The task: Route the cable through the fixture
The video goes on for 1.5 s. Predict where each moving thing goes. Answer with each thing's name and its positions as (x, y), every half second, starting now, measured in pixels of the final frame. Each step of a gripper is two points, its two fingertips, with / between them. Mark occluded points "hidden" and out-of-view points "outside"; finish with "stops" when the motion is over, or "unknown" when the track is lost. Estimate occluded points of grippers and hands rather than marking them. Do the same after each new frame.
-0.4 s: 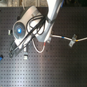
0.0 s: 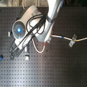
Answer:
robot's right gripper: (31, 37)/(31, 36) (29, 37)/(30, 37) (28, 40)/(29, 39) (29, 40)/(30, 40)

